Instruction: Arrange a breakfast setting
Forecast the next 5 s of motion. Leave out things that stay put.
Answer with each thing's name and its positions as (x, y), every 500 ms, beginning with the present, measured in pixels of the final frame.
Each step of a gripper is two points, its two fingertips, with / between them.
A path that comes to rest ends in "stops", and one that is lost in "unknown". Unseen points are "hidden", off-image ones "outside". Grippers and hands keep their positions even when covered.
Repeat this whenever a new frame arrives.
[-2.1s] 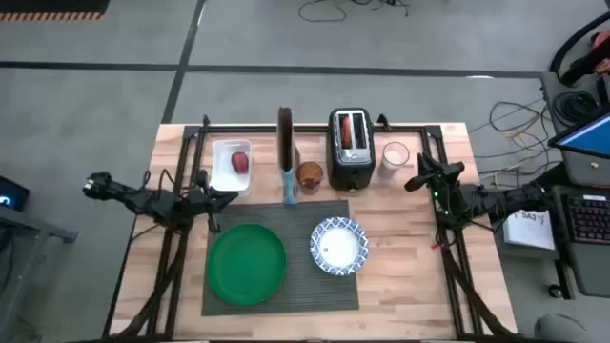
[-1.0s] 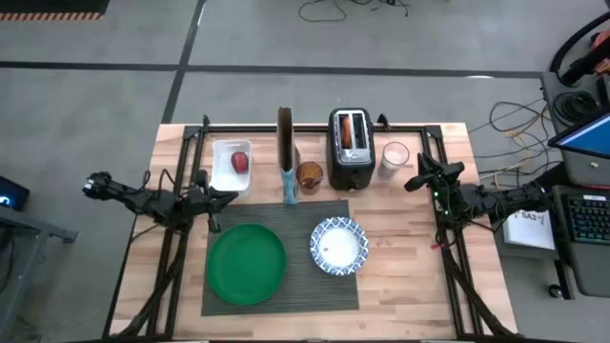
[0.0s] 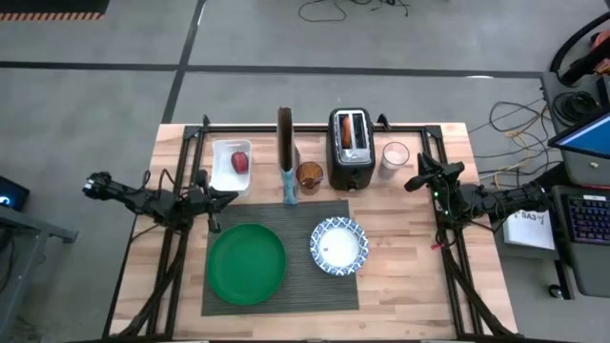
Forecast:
robot's left gripper: (238, 194)/(238, 194) (236, 191)/(236, 191) (228, 183)/(228, 183) (234, 187)/(234, 187) (262, 187)/(262, 187) (281, 205)/(281, 205) (295, 218)/(295, 218) (288, 217)/(290, 218) (289, 210)/(303, 219) (286, 205)/(299, 218) (281, 196)/(296, 205)
robot's right gripper: (418, 154)/(422, 153) (413, 156)/(415, 155) (393, 176)/(394, 174) (387, 175)/(388, 173) (402, 161)/(404, 159) (400, 164)/(402, 162) (402, 162)/(404, 160) (410, 154)/(413, 152) stops

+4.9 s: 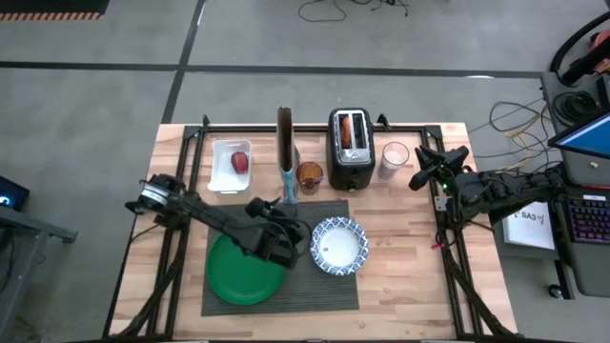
light blue cereal bag: (288, 157) (288, 157) (288, 157) (288, 157) (286, 155) (283, 153) (277, 152) (278, 160) (275, 160) (274, 157) (272, 155)
robot's left gripper: (282, 197)/(296, 207) (282, 192)/(297, 200) (281, 185)/(296, 192) (281, 184)/(296, 191) (282, 183)/(293, 187) (285, 183)/(285, 183) (272, 177)/(272, 177) (271, 192)/(273, 192) (264, 189)/(277, 193) (265, 187)/(277, 191) (267, 183)/(272, 185)

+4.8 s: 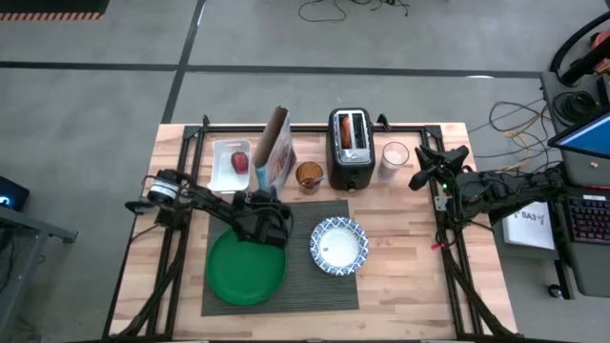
light blue cereal bag: (274, 155) (271, 154) (270, 154) (274, 164) (272, 179) (267, 177) (270, 176) (274, 176) (277, 181) (277, 207) (278, 234)
robot's left gripper: (265, 185)/(275, 187) (269, 184)/(269, 184) (266, 185)/(266, 185) (258, 193)/(258, 193) (256, 211)/(257, 211) (254, 207)/(263, 214) (255, 199)/(265, 205) (261, 197)/(261, 198) (262, 195)/(262, 195) (255, 224)/(255, 224) (262, 235)/(262, 235)

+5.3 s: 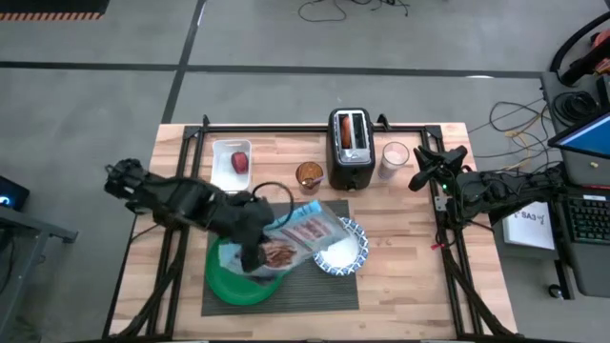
light blue cereal bag: (284, 243) (284, 245) (280, 253) (280, 262) (283, 259) (286, 258) (287, 254) (289, 249) stops
robot's left gripper: (270, 238)/(270, 238) (267, 240)/(267, 240) (263, 246)/(263, 246) (264, 251)/(264, 251) (267, 245)/(267, 245) (271, 239)/(271, 239) (274, 230)/(274, 230) (276, 229)/(276, 229) (278, 229)/(278, 229) stops
robot's right gripper: (410, 150)/(413, 148) (410, 151)/(413, 148) (403, 157)/(406, 155) stops

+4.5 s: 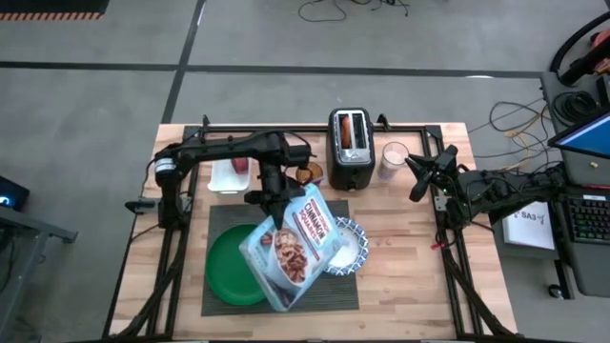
light blue cereal bag: (292, 249) (291, 250) (290, 252) (290, 252) (291, 250) (295, 240) (305, 213) (301, 195) (288, 192) (288, 180) (283, 160)
robot's left gripper: (278, 230)/(278, 230) (279, 234)/(279, 234) (278, 235)/(278, 235) (277, 231)/(277, 231) (276, 234)/(276, 234) (272, 238)/(272, 238) (274, 216)/(274, 216) (275, 179)/(275, 179) (266, 184)/(266, 184) (264, 181)/(264, 181) (259, 164)/(259, 164)

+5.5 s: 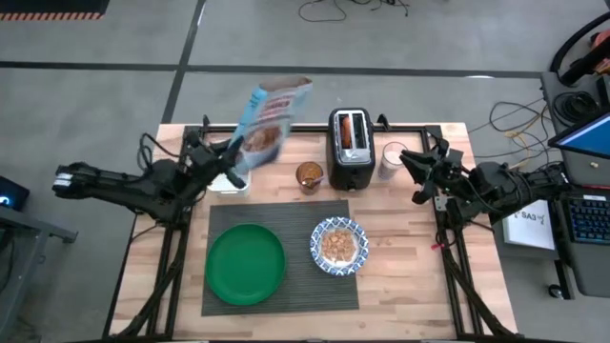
light blue cereal bag: (266, 127) (275, 131) (281, 142) (280, 144) (275, 145) (275, 148) (276, 152) (276, 156) (261, 165) (257, 168) (252, 171)
robot's left gripper: (242, 135)/(242, 135) (253, 144)/(253, 144) (263, 152)/(263, 152) (262, 159)/(264, 160) (254, 169)/(264, 176) (258, 180)/(262, 183) (272, 195)/(273, 195) (271, 202)/(271, 202) (268, 209)/(272, 212) (258, 206)/(267, 213) (256, 205)/(266, 211)

